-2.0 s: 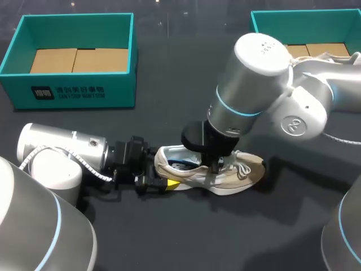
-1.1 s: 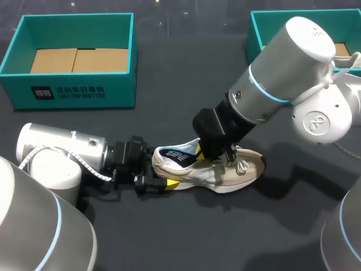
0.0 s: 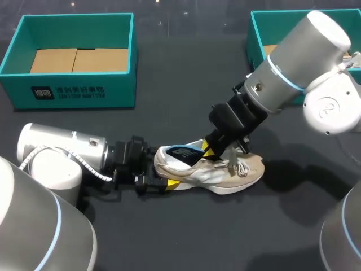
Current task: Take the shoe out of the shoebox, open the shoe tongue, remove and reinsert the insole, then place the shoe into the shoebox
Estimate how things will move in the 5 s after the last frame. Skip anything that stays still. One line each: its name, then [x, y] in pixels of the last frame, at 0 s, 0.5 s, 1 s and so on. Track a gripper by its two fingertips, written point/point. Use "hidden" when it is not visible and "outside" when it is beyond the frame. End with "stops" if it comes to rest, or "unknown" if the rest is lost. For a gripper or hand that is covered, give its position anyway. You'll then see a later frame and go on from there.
black and blue insole: [206, 164] [197, 161] [192, 159] [192, 158] [189, 157] [183, 154] [177, 151] [176, 132] [176, 112] [175, 92] [191, 98]
robot's right gripper: [205, 156]/[204, 155] [185, 153]/[185, 152] [187, 158]/[184, 147] [179, 158]/[176, 144] [176, 162]/[174, 150] [173, 157]/[172, 156] [161, 149]/[161, 147] [144, 126]/[144, 124] [157, 112]/[157, 110] [162, 81]/[161, 80] [172, 77]/[172, 76]

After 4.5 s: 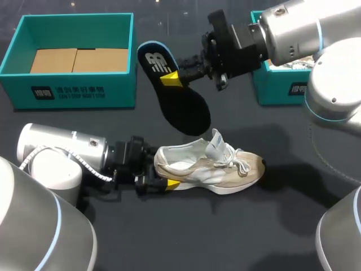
black and blue insole: [175, 92] [191, 98] [210, 107] [224, 116] [236, 125] [243, 135] [241, 141] [240, 144] stops
robot's left gripper: [179, 161]/[179, 183] [179, 161]/[179, 183] [179, 161]/[179, 183] [179, 161]/[179, 183] [179, 161]/[179, 183] [179, 161]/[179, 183] [179, 161]/[179, 183] [179, 160]/[179, 183] [171, 160]/[172, 185] [158, 156]/[159, 181] [157, 149]/[156, 175]
robot's right gripper: [162, 81]/[161, 80] [172, 77]/[172, 76] [206, 96]/[206, 94] [215, 101]/[214, 100] [227, 107]/[227, 106] [236, 118]/[236, 117] [234, 125]/[234, 124] stops

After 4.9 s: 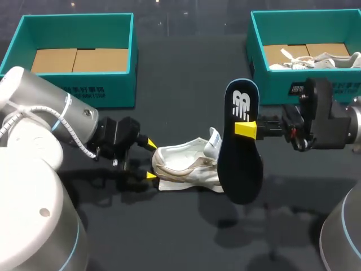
beige and white sneaker: [207, 167] [207, 167] [207, 167] [207, 167] [207, 167] [207, 166] [206, 166] [206, 166] [199, 164] [193, 159] [187, 155]
robot's left gripper: [154, 152]/[154, 177] [155, 145]/[156, 172] [153, 140]/[155, 167] [163, 136]/[163, 163] [179, 129]/[178, 155] [192, 129]/[192, 153] [197, 143]/[197, 157] [196, 154]/[196, 155] [197, 147]/[197, 148] [195, 143]/[194, 144] [190, 140]/[189, 140]

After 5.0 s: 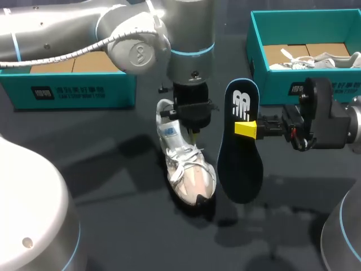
beige and white sneaker: [187, 155] [188, 162] [193, 164] stops
black and blue insole: [241, 145] [241, 145] [241, 145] [241, 145] [241, 145] [241, 145] [244, 144] [249, 128] [254, 115] [258, 104] [255, 99]
robot's left gripper: [190, 140]/[189, 140] [194, 149]/[193, 149] [203, 152]/[202, 152] [229, 128]/[206, 131] [225, 110]/[194, 121] [224, 97]/[197, 114] [225, 87]/[205, 110] [213, 70]/[204, 98] [208, 71]/[204, 95] [207, 80]/[205, 102] [212, 75]/[209, 98]
robot's right gripper: [234, 127]/[234, 126] [234, 127]/[234, 126] [234, 127]/[234, 126] [234, 127]/[234, 126] [234, 127]/[234, 126] [234, 127]/[234, 126] [236, 125]/[235, 124] [248, 106]/[247, 105] [253, 87]/[253, 87] [256, 80]/[255, 81] [246, 74]/[246, 75]

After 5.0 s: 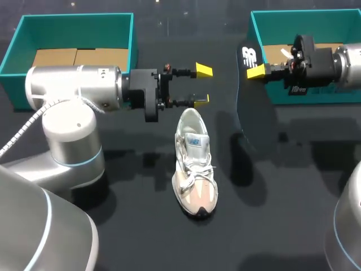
black and blue insole: [255, 99] [248, 93] [241, 91] [233, 90] [232, 91] [227, 95] [207, 94] [193, 89] [192, 78] [189, 60] [188, 57]
robot's left gripper: [212, 75]/[209, 98] [219, 81]/[216, 102] [224, 84]/[220, 100] [230, 83]/[228, 93] [232, 89]/[232, 90] [225, 91]/[225, 92] [201, 92]/[201, 93] [193, 90]/[192, 92] [192, 87]/[192, 89] [189, 70]/[189, 71] [188, 61]/[188, 61]
robot's right gripper: [246, 74]/[246, 75] [238, 69]/[238, 70] [229, 67]/[229, 69] [224, 70]/[224, 71] [221, 72]/[221, 73] [227, 67]/[228, 78] [242, 70]/[244, 92] [245, 71]/[247, 93] stops

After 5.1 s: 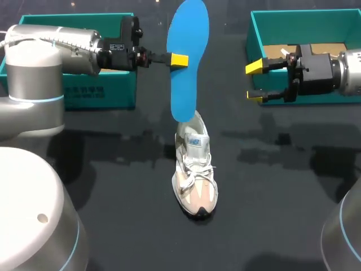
black and blue insole: [187, 56] [188, 66] [189, 73] [189, 76] stops
robot's left gripper: [188, 61]/[188, 61] [189, 66]/[189, 66] [190, 70]/[190, 69] stops
robot's right gripper: [245, 71]/[246, 93] [245, 71]/[246, 93] [246, 70]/[250, 91] [246, 66]/[259, 86] [235, 49]/[259, 67] [215, 38]/[250, 52] [193, 35]/[233, 38] [176, 35]/[216, 30] [173, 28]/[213, 23] [201, 31]/[241, 32] [224, 30]/[261, 38]

